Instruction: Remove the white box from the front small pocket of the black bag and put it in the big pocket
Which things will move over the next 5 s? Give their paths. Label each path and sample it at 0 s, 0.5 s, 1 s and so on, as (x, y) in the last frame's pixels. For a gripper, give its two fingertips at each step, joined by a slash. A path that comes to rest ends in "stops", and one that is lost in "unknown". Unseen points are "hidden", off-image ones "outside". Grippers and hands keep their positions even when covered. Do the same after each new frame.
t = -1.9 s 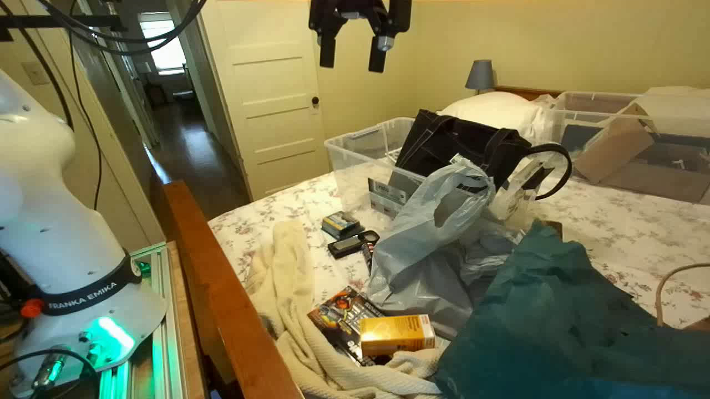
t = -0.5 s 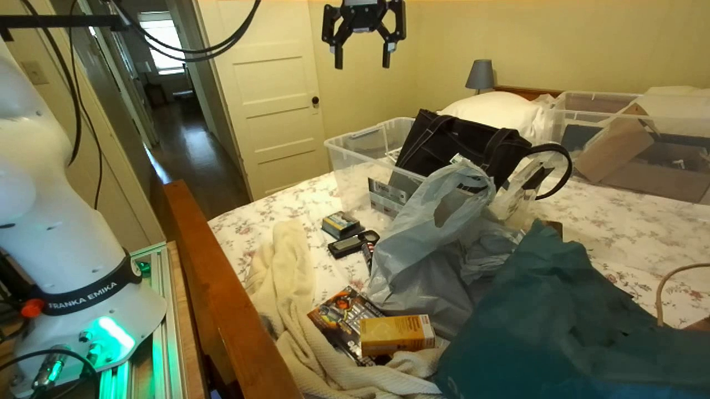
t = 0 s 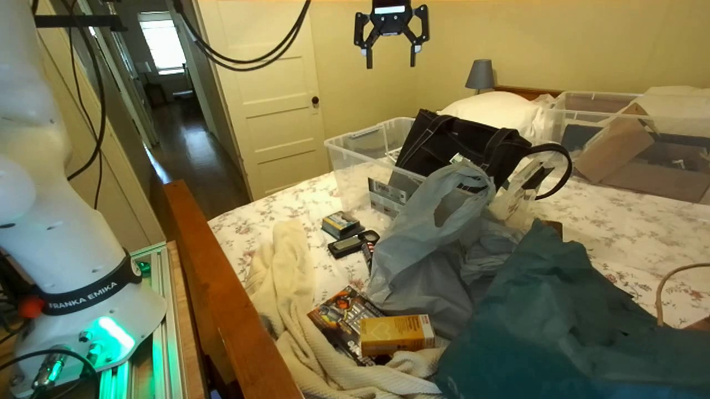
gripper: (413, 66)/(373, 69) (412, 80)/(376, 77) (413, 79)/(377, 75) (414, 85)/(387, 78) (440, 86)/(419, 78) (448, 88)/(428, 80) (448, 88)/(428, 80) (437, 106)/(416, 103) (439, 122)/(418, 119) (448, 134)/(426, 131) (452, 141)/(431, 139)

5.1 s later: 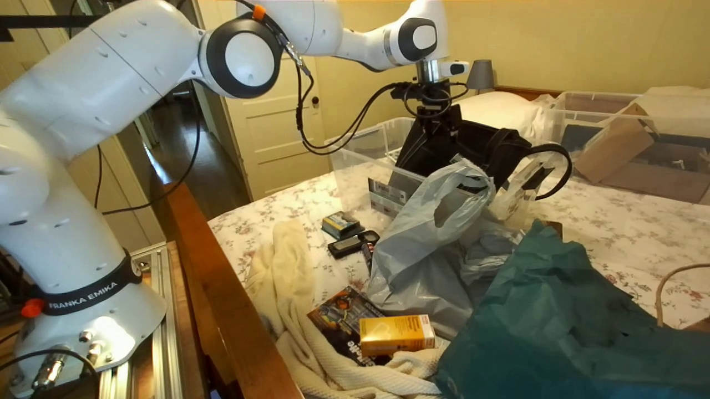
white and green box: hidden hidden hidden hidden hidden hidden hidden hidden (463, 160) (473, 146) (488, 136)
gripper: (452, 144)/(432, 141) (452, 148)/(432, 145) (453, 155)/(434, 152) (453, 159)/(436, 155) (458, 160)/(441, 156) (461, 163)/(445, 158) (458, 167)/(450, 165) (455, 166)/(454, 166) (464, 155)/(463, 155) (477, 135)/(477, 135) (494, 124)/(494, 123)

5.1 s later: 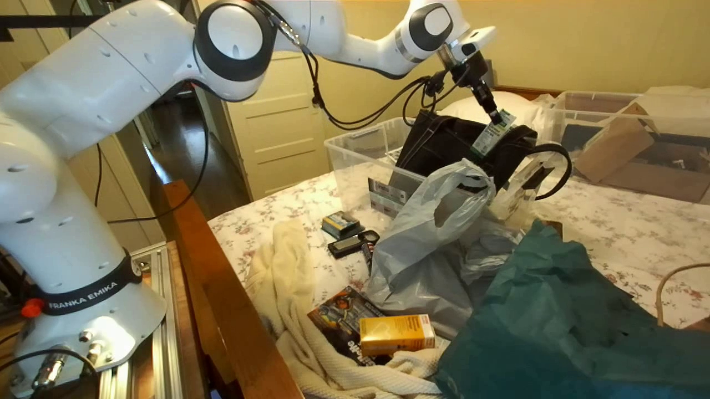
white and green box: (493, 133) (502, 129) (502, 130) (511, 124) (520, 119) (511, 112) (507, 110) (512, 113) (530, 112) (527, 122) (523, 126)
gripper: (499, 122)/(499, 122) (507, 117)/(507, 117) (505, 120)/(505, 119) (517, 113)/(517, 113) (527, 108)/(527, 107) (520, 98)/(520, 97) (502, 99)/(502, 98) (517, 100)/(516, 100) (536, 97)/(536, 97) (533, 112)/(533, 112) (523, 114)/(523, 114)

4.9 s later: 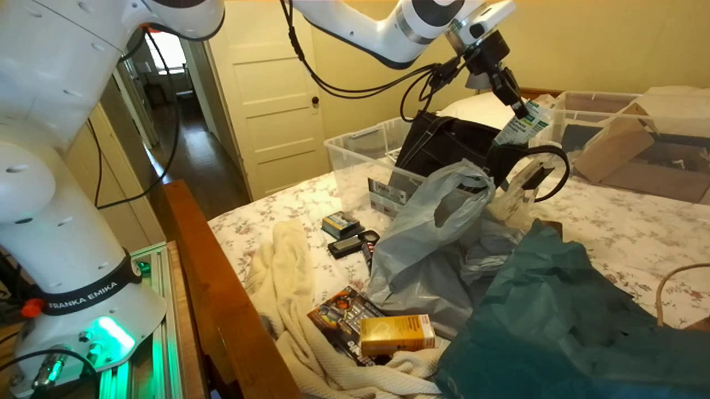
white and green box: (524, 125) (521, 129) (519, 132) (519, 135) (524, 134) (524, 136) stops
gripper: (525, 115)/(525, 115) (519, 113)/(519, 113) (516, 120)/(517, 120) (511, 127)/(514, 126) (513, 118)/(519, 114) (517, 118)/(518, 117) (519, 131)/(514, 132) (510, 140)/(503, 143) (506, 148)/(503, 147) (503, 152)/(505, 149) (500, 160)/(501, 158)

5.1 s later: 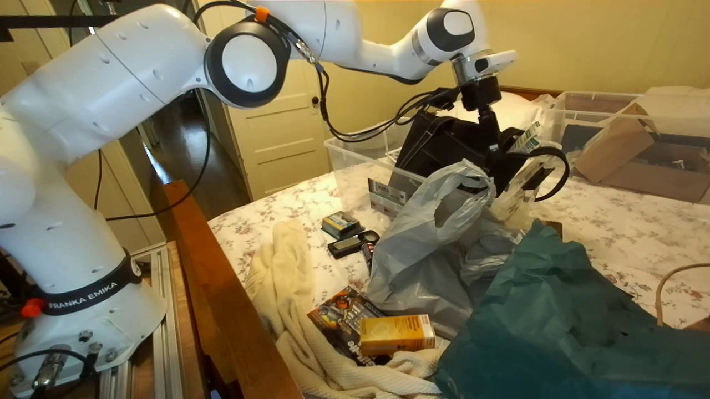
gripper: (499, 160)/(500, 159) (493, 164)/(494, 163) (489, 160)/(496, 158) (483, 170)/(492, 167) (479, 170)/(496, 164) (485, 172)/(501, 165) (493, 175)/(499, 172) (500, 172)/(501, 171) (505, 164)/(506, 164) (507, 164)/(508, 164) (512, 153)/(512, 149)

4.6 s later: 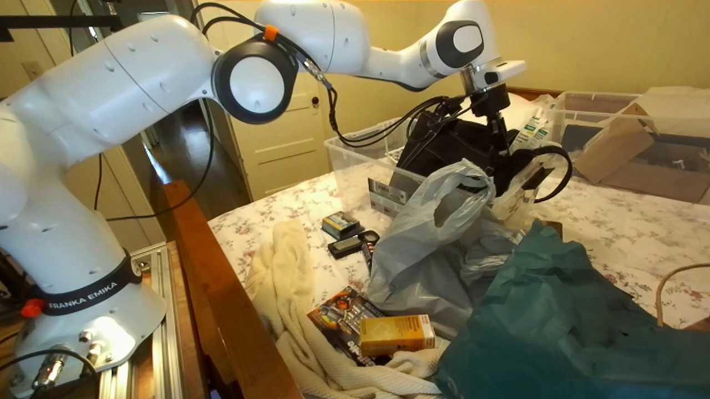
gripper: (508, 164)/(508, 163) (513, 148)/(513, 143) (504, 131)/(502, 121) (486, 143)/(484, 133) (474, 157)/(475, 147) (468, 160)/(475, 150) (470, 165)/(481, 152) (473, 173)/(485, 159) (477, 173)/(482, 167) (493, 158)/(494, 156) (502, 147)/(506, 137)

